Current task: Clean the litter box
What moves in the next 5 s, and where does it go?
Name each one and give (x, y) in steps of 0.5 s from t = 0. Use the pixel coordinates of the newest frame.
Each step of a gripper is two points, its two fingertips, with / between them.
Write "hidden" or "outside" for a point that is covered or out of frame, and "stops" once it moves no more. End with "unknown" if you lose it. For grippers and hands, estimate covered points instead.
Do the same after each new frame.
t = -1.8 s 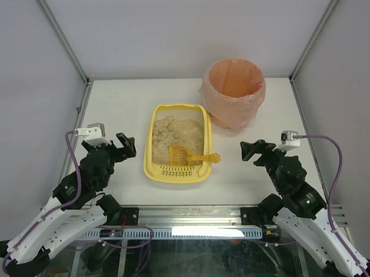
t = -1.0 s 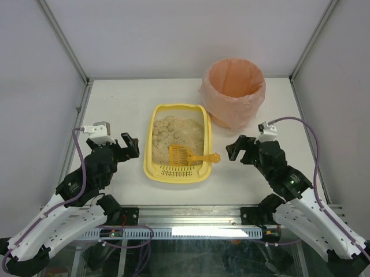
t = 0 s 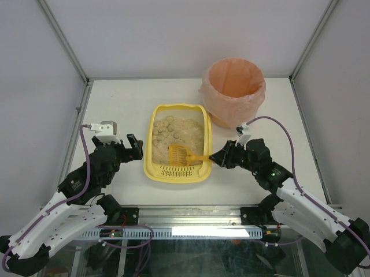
orange slotted litter scoop: (190, 156) (191, 144) (191, 138) (190, 139) (188, 139) (189, 139) (190, 139) (190, 138) (195, 134) (196, 128) (191, 127)
robot's left gripper: (119, 142)/(142, 141) (139, 129)/(160, 140) (183, 119)/(192, 142) (196, 132)/(200, 149) (197, 136)/(199, 141) (199, 134)/(201, 138) (199, 135)/(200, 139) (194, 126)/(203, 145) (157, 119)/(177, 128) (144, 141)/(159, 140) (145, 146)/(158, 143)
robot's right gripper: (210, 157)/(213, 157) (209, 146)/(211, 146) (209, 139)/(211, 139) (207, 137)/(208, 136) (204, 136)/(208, 134) (200, 130)/(208, 128) (194, 133)/(197, 132) (197, 130)/(199, 129) (205, 126)/(208, 126) (197, 116)/(200, 115) (191, 113)/(194, 113)

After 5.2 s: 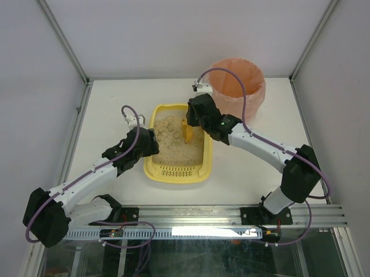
orange slotted litter scoop: (189, 127) (186, 129) (195, 126) (193, 127) (187, 126) (185, 128) (187, 132) (188, 136) (190, 136) (196, 134) (198, 136)
yellow litter box: (178, 144) (179, 144) (185, 143) stops
robot's left gripper: (146, 147)/(158, 145) (149, 146)/(157, 145) (155, 147)/(162, 147) (156, 147)/(163, 147) (156, 147)/(163, 147) (156, 147)/(163, 147) (156, 147)/(163, 147) (156, 147)/(165, 147) (153, 147)/(170, 146) (148, 135)/(167, 134) (143, 131)/(163, 131)
robot's right gripper: (188, 115)/(190, 114) (186, 116)/(189, 116) (195, 112)/(198, 112) (190, 116)/(192, 115) (186, 115)/(189, 115) (186, 118)/(188, 119) (192, 128)/(194, 128) (198, 132)/(199, 132) (203, 132)/(204, 133) (215, 135)/(216, 136) (219, 138)/(219, 138)

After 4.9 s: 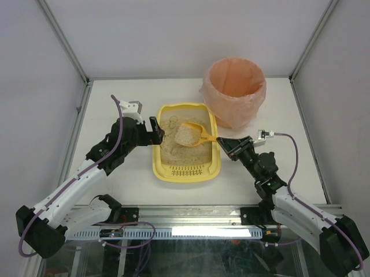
orange slotted litter scoop: (198, 136) (198, 133) (197, 133) (195, 131) (197, 129) (197, 127) (189, 126) (185, 127) (189, 129) (196, 130) (201, 129)
robot's left gripper: (143, 132)/(163, 131) (142, 134)/(162, 134) (142, 135)/(162, 135) (145, 137)/(163, 137) (148, 140)/(163, 140) (153, 143)/(164, 144) (155, 145)/(163, 146) (154, 145)/(162, 146) (155, 145)/(162, 146) (156, 144)/(162, 145) (158, 142)/(164, 144)
robot's right gripper: (218, 137)/(219, 138) (219, 136)/(219, 137) (219, 135)/(219, 136) (217, 132)/(217, 133) (202, 125)/(204, 125) (201, 122)/(204, 122) (198, 123)/(200, 124) (192, 124)/(194, 124) (202, 133)/(203, 134) (212, 136)/(213, 137) (218, 137)/(219, 138)

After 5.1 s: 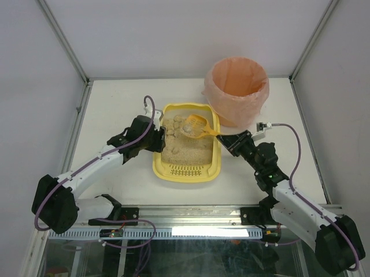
orange slotted litter scoop: (202, 129) (201, 130) (199, 133) (199, 132) (199, 128) (208, 100) (239, 75) (247, 76) (244, 70) (236, 74) (199, 118)
round beige litter clump: (187, 128) (188, 130) (187, 136) (194, 131) (195, 121) (205, 91) (225, 78) (237, 85) hidden hidden hidden
robot's left gripper: (156, 142)/(165, 144) (149, 134)/(164, 137) (146, 132)/(161, 135) (146, 133)/(161, 135) (145, 133)/(160, 136) (145, 134)/(160, 137) (144, 134)/(159, 136) (144, 134)/(159, 136) (143, 132)/(158, 134) (139, 129)/(156, 132) (140, 114)/(161, 127)
robot's right gripper: (217, 136)/(218, 137) (218, 138)/(218, 139) (217, 139)/(218, 140) (218, 137)/(218, 138) (219, 134)/(219, 135) (225, 112)/(225, 113) (252, 85)/(254, 86) (249, 83)/(252, 82) (247, 82)/(249, 80) (244, 82)/(247, 80) (209, 121)/(211, 120)

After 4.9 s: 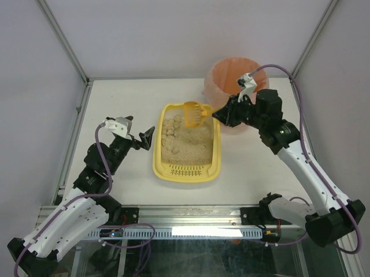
orange slotted litter scoop: (201, 114) (184, 137) (183, 138) (184, 137) (185, 135) (187, 136) (188, 138) (188, 136) (198, 136) (202, 135) (202, 134)
robot's left gripper: (133, 116)/(154, 126) (183, 120)/(195, 141) (191, 129)/(196, 137) (191, 129)/(194, 133) (191, 128)/(194, 132) (193, 130)/(196, 133) (193, 129)/(195, 133) (188, 124)/(200, 140) (158, 121)/(177, 130) (155, 135)/(171, 139) (152, 137)/(168, 141)
robot's right gripper: (213, 114)/(215, 113) (195, 133)/(196, 132) (194, 134)/(196, 133) (192, 130)/(201, 125) (186, 127)/(193, 124) (188, 125)/(194, 123) (190, 126)/(192, 125) (193, 125)/(195, 124) (207, 123)/(209, 122) (209, 123)/(211, 123) (205, 118)/(208, 118)

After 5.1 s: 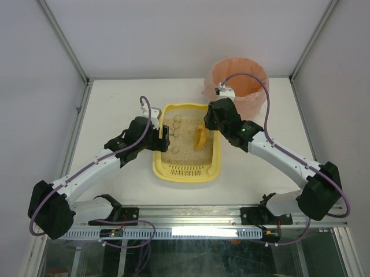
orange slotted litter scoop: (202, 133) (195, 137) (194, 137) (206, 126) (210, 134) (205, 138) (202, 138) (203, 139) (201, 139) (193, 140) (193, 144)
robot's left gripper: (153, 138)/(169, 142) (158, 143)/(167, 145) (161, 144)/(168, 146) stops
robot's right gripper: (206, 118)/(208, 118) (197, 123)/(199, 124) (198, 124)/(201, 124) (208, 110)/(211, 109) (204, 118)/(207, 117) (197, 127)/(199, 126) (193, 126)/(196, 125) (205, 124)/(207, 124) (205, 127)/(207, 128) (196, 129)/(198, 130) (202, 139)/(203, 140)

